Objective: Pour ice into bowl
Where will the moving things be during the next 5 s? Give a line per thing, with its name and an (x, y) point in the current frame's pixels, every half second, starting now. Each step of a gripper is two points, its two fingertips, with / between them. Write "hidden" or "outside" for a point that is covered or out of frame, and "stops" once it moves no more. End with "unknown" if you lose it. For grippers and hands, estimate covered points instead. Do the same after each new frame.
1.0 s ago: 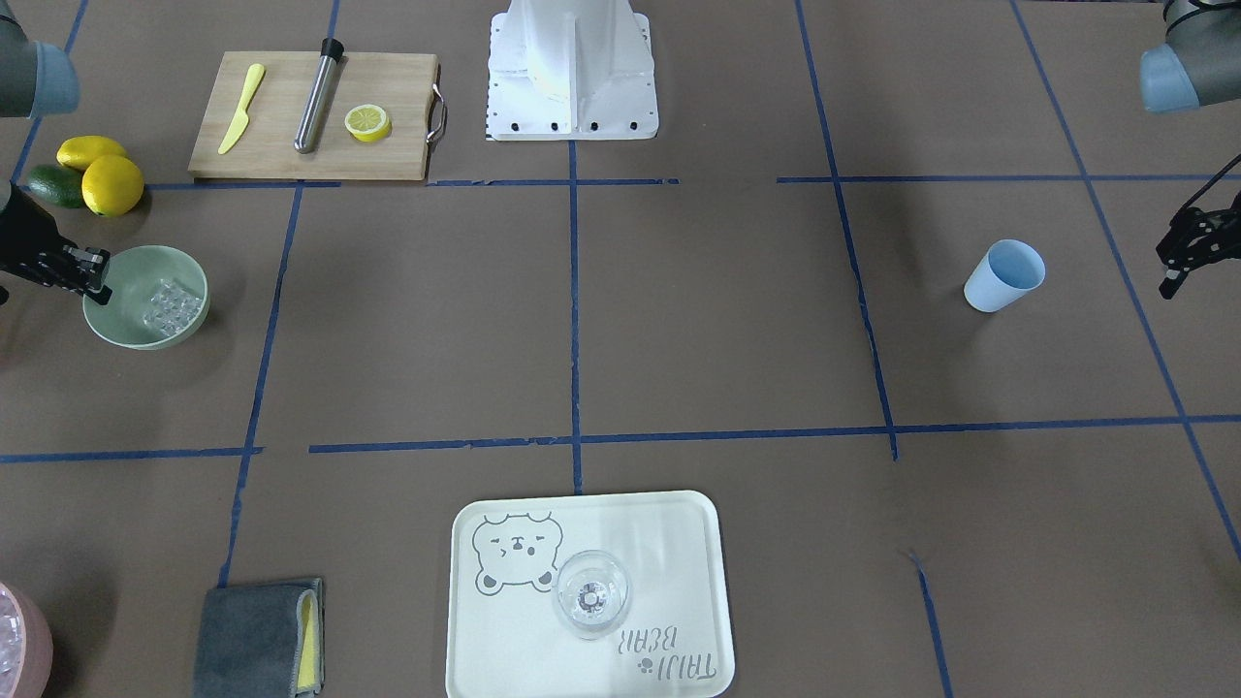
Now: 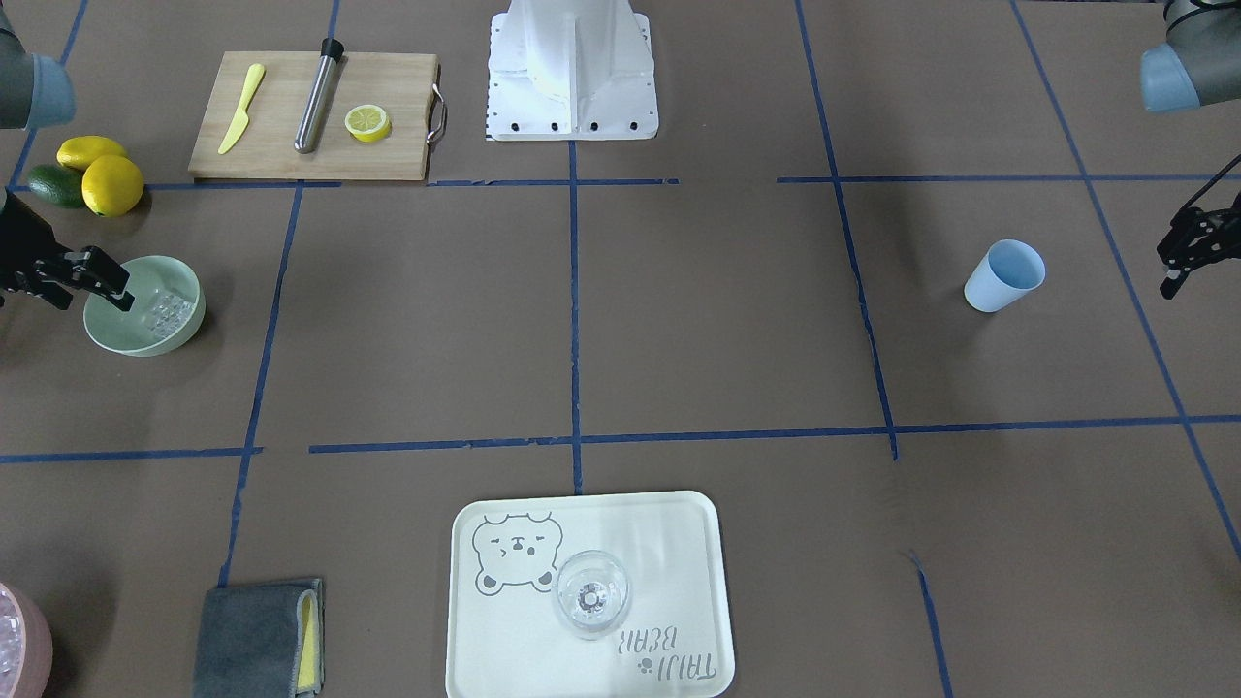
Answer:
robot's left gripper: outside/(1170, 295) outside/(1170, 289) outside/(1225, 286) outside outside outside outside outside outside outside outside
robot's right gripper: (129, 306)/(73, 304) (30, 299)/outside outside outside outside outside outside outside outside outside outside

